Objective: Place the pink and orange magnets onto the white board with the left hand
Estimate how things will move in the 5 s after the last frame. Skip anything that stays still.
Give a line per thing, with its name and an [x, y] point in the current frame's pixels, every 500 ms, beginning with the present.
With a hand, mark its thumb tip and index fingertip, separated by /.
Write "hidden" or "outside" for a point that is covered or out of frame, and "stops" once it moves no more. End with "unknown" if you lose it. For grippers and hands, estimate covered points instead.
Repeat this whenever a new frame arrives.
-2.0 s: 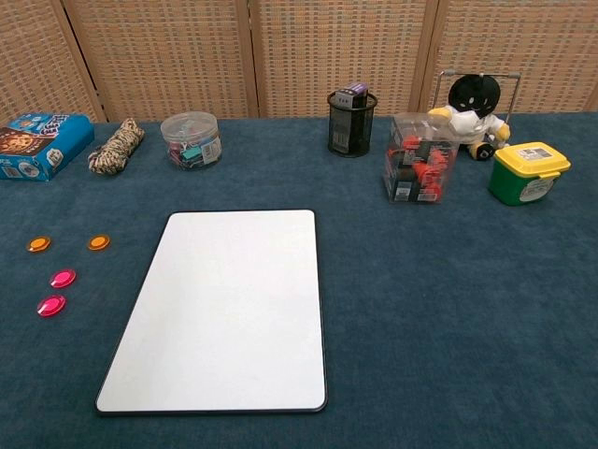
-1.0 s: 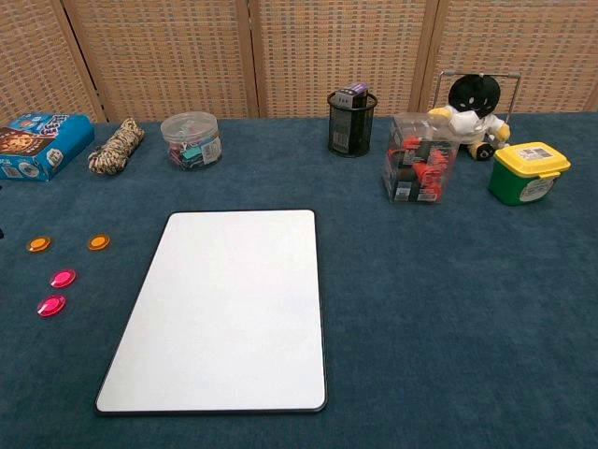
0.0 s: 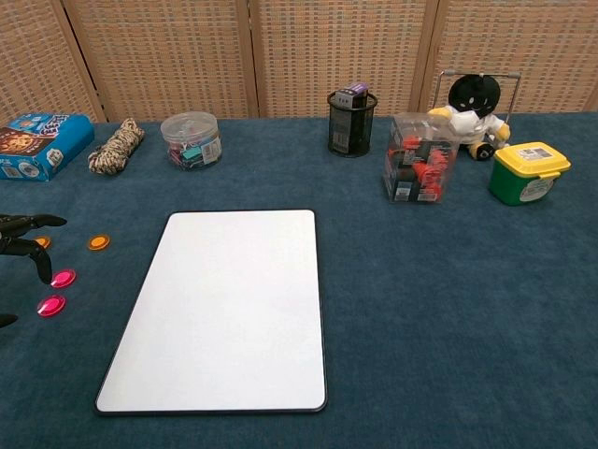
pink round magnet: [51, 305] [51, 305] [51, 305] [42, 303] [106, 275] [157, 327] stops
left robot hand: [16, 317]/[48, 283] [28, 319]/[58, 287] [39, 322]/[67, 292] [35, 316]/[54, 293] [98, 289]/[119, 265] [130, 321]/[170, 271] [44, 293]/[80, 253] [30, 295]/[61, 259] [42, 294]/[66, 268] [49, 291]/[73, 266] [49, 293]/[64, 271]

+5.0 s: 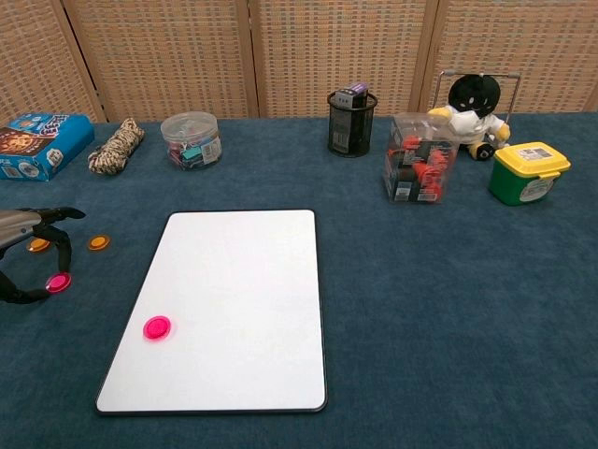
pink round magnet: [58, 283] [97, 260] [164, 262] [202, 289] [210, 319] stops
orange round magnet: [98, 242] [98, 242] [98, 242] hidden [98, 242] [98, 242] [98, 242] [97, 243] [94, 246] [122, 224] [155, 230]
left robot hand: [49, 293]/[64, 271] [88, 271]/[104, 249] [154, 275]/[172, 250] [192, 302]/[207, 276] [156, 275]/[185, 240] [70, 254]/[93, 225] [86, 255]/[107, 231] [87, 254]/[105, 231] [88, 255]/[101, 237] [115, 233]/[129, 214] [149, 240]/[163, 221]

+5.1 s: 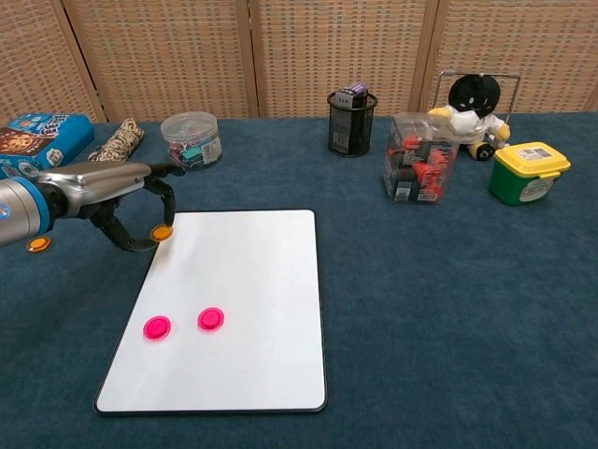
orange round magnet: [162, 233] [173, 252] stops
orange round magnet: [38, 244] [38, 244] [38, 244] [38, 244] [38, 244] [36, 247] [44, 237] [96, 207] [176, 196] [205, 224] [208, 236]
left robot hand: [156, 243]/[169, 224] [131, 244]/[163, 197] [45, 250]/[71, 219] [22, 254]/[44, 229] [31, 256]/[50, 233] [34, 257]/[46, 239] [42, 247]/[54, 230] [93, 217]/[107, 199] [173, 206]/[186, 190] [203, 234]/[215, 217] [206, 246]/[218, 230]

